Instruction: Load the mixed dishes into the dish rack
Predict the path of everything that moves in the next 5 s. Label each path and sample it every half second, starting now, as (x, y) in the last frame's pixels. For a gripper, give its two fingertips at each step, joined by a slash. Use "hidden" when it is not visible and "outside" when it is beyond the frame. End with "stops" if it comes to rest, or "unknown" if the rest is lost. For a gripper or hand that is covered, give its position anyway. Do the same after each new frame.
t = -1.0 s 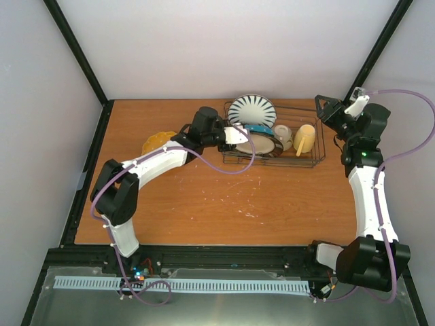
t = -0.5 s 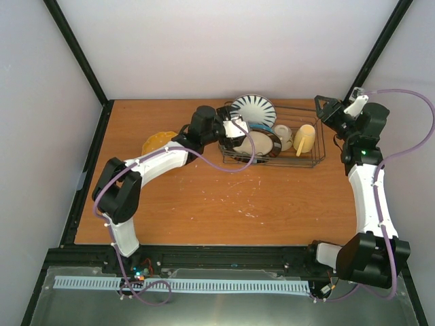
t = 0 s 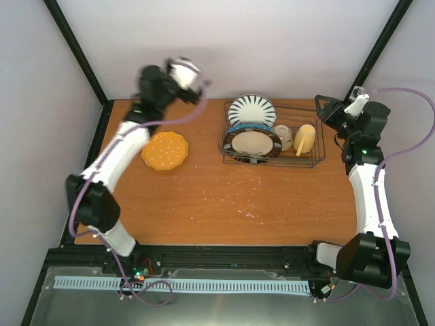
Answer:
yellow polka-dot plate: (165, 150) (165, 150) (165, 150) (168, 150) (171, 151) (186, 134) (217, 114) (242, 123) (258, 132) (257, 139) (259, 140)
robot's left gripper: (186, 61)/(208, 81) (129, 123)/(135, 122) (138, 148)/(144, 146) (140, 156)/(146, 154) (154, 153)/(154, 153) (151, 129)/(151, 129) (207, 101)/(208, 101) (224, 102)/(225, 102) (243, 115)/(243, 116) (241, 122)/(241, 123) (242, 126)/(242, 126)
robot's right gripper: (317, 97)/(326, 103) (318, 96)/(327, 103) (318, 97)/(328, 104) (319, 96)/(329, 103) (320, 94)/(330, 101) (291, 89)/(299, 92) (265, 98)/(275, 100) (280, 102)/(291, 103) (284, 105)/(296, 106) stops

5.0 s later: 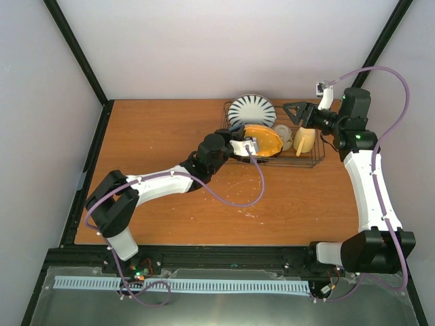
yellow polka-dot plate: (259, 141) (254, 143) (262, 143) (262, 145) (260, 147) (259, 147) (259, 147) (258, 148) (256, 149) stops
robot's left gripper: (242, 126)/(242, 126) (236, 133)/(236, 134) (246, 132)/(246, 133) (241, 136)/(241, 136) (242, 136)/(243, 136) (240, 141)/(240, 142) (242, 139)/(245, 145) (237, 137)/(246, 158) (229, 129)/(241, 150) (182, 88)/(211, 101) (155, 89)/(179, 89)
robot's right gripper: (284, 106)/(296, 107) (283, 109)/(295, 110) (284, 109)/(296, 111) (284, 111)/(296, 112) (284, 111)/(296, 112) (283, 114)/(295, 115) (283, 116)/(295, 117) (283, 117)/(295, 118) (283, 116)/(295, 117) (286, 113)/(299, 115) (303, 114)/(323, 119)

